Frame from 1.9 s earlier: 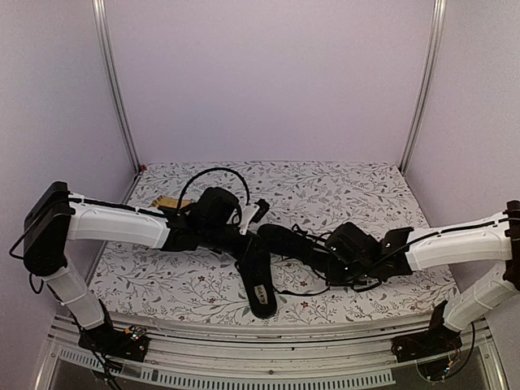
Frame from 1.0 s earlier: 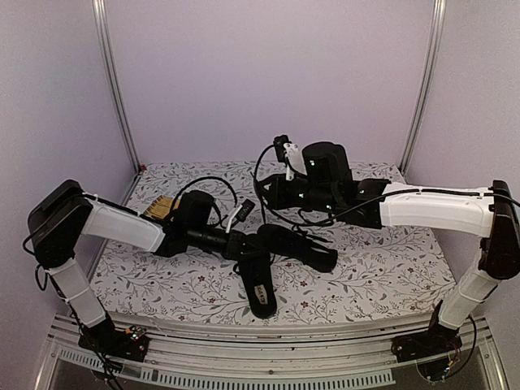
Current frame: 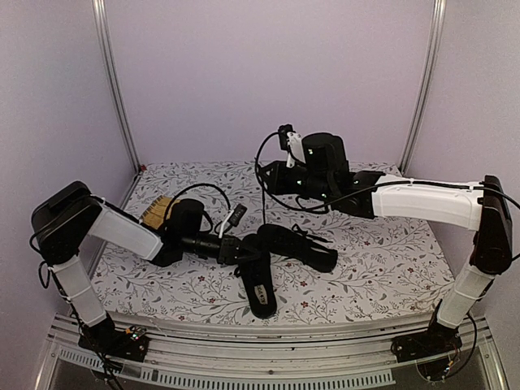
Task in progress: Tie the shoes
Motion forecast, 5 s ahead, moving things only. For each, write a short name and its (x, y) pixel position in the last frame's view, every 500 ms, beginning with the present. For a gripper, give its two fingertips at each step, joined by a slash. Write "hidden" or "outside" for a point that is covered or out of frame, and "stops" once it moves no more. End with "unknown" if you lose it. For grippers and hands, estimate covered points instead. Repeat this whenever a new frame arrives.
robot's right gripper: (261, 171)/(261, 171) (263, 172)/(263, 172) (257, 165)/(257, 165) (267, 169)/(267, 169) (274, 168)/(275, 168) (265, 161)/(265, 161) (256, 171)/(256, 171) (231, 210)/(237, 211) (260, 200)/(275, 201) (263, 246)/(269, 241) (250, 250)/(254, 245)

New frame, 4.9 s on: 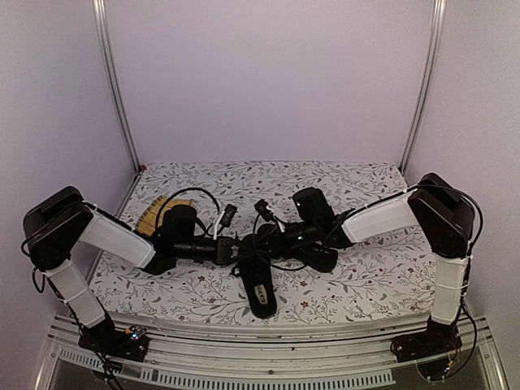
black lace-up shoe: (257, 275) (257, 275) (257, 275) (257, 275) (256, 275) (253, 273) (249, 270) stops
robot's left gripper: (254, 252)/(254, 252) (253, 251)/(253, 251) (250, 249)/(250, 249) (249, 247)/(249, 247) (248, 244)/(248, 244) (245, 245)/(245, 245) (242, 239)/(242, 239) (239, 238)/(239, 238) (243, 240)/(243, 240) stops
robot's right gripper: (251, 251)/(256, 245) (250, 256)/(253, 249) (259, 250)/(259, 250) (250, 257)/(250, 257) (240, 258)/(240, 257) (236, 256)/(236, 256) (233, 248)/(233, 247) (229, 246)/(229, 245) (222, 256)/(229, 252) (243, 268)/(255, 260) (258, 253)/(270, 245)

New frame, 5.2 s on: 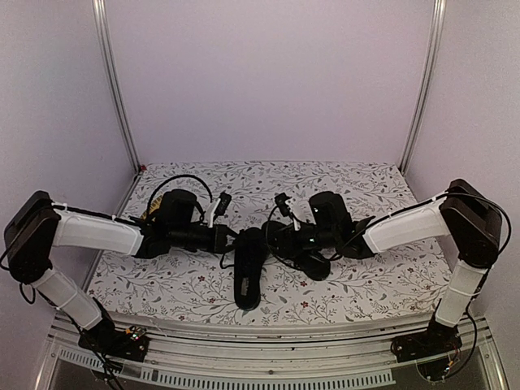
robot's left gripper: (244, 241)/(244, 241) (241, 242)/(241, 242) (237, 239)/(238, 239) (237, 238)/(238, 238) (236, 237)/(237, 237) (234, 238)/(235, 237) (228, 238)/(237, 236) (212, 240)/(225, 238) (203, 258)/(209, 257) (215, 267)/(218, 266) (225, 267)/(228, 267)
robot's right gripper: (261, 244)/(273, 237) (245, 246)/(251, 241) (247, 249)/(247, 248) (233, 254)/(233, 254) (225, 250)/(225, 250) (217, 255)/(217, 255) (216, 256)/(216, 256) (214, 254)/(215, 254) (219, 254)/(220, 253) stops

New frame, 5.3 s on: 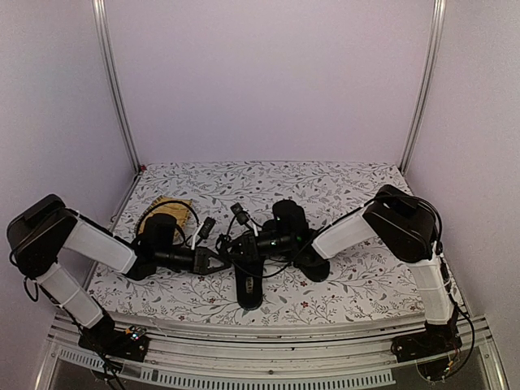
robot's left gripper: (230, 265)/(230, 265) (220, 270)/(220, 270) (218, 254)/(218, 254) (220, 248)/(220, 248) (222, 244)/(222, 244) (224, 240)/(226, 239) (217, 244)/(226, 249) (226, 255)/(232, 261) (232, 263)/(236, 267) (226, 260)/(226, 260) (198, 260)/(198, 260)
robot's right gripper: (221, 252)/(222, 251) (240, 242)/(247, 238) (247, 250)/(258, 242) (225, 257)/(234, 246) (213, 255)/(220, 244) (214, 244)/(215, 244) (238, 234)/(239, 234) (242, 230)/(243, 230) (242, 230)/(243, 230) (254, 230)/(255, 230) (294, 246)/(294, 246)

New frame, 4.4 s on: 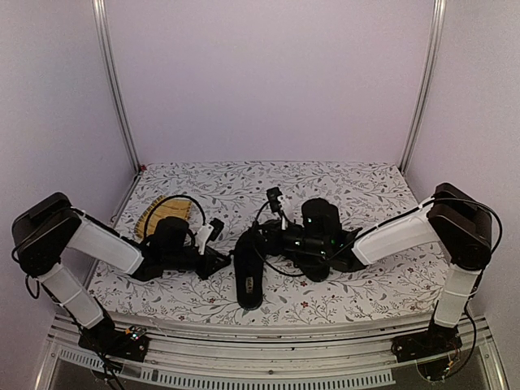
robot's left gripper: (230, 261)/(230, 261) (198, 259)/(199, 259) (202, 255)/(202, 255) (196, 256)/(196, 256) (219, 229)/(219, 229) (227, 225)/(227, 225) (241, 219)/(241, 219) (243, 219)/(243, 219) (226, 257)/(237, 264) (232, 262)/(240, 268) (241, 262)/(241, 262)
robot's right gripper: (250, 230)/(251, 230) (289, 246)/(290, 246) (313, 229)/(313, 229) (316, 242)/(316, 242) (217, 269)/(218, 266) (228, 272)/(244, 249) (245, 229)/(260, 219) (239, 227)/(241, 226) (251, 229)/(251, 229) (251, 230)/(252, 229) (263, 230)/(264, 230)

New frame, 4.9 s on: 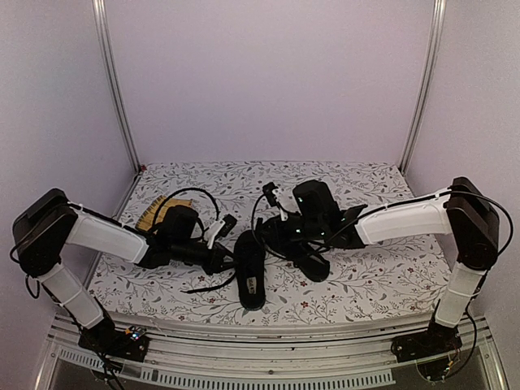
robot's left gripper: (241, 262)/(241, 263) (236, 265)/(236, 265) (229, 275)/(229, 275) (238, 253)/(238, 253) (238, 253)/(239, 253) (241, 255)/(241, 255) (242, 254)/(242, 254) (244, 252)/(244, 252) (244, 251)/(244, 251) (244, 248)/(244, 248) (234, 249)/(244, 250)
robot's right gripper: (257, 231)/(257, 231) (295, 238)/(295, 238) (309, 262)/(309, 262) (291, 231)/(292, 231) (225, 217)/(226, 217) (225, 229)/(236, 226) (253, 250)/(263, 240) (241, 263)/(254, 247) (238, 258)/(246, 247) (242, 253)/(244, 250) (245, 251)/(245, 251)

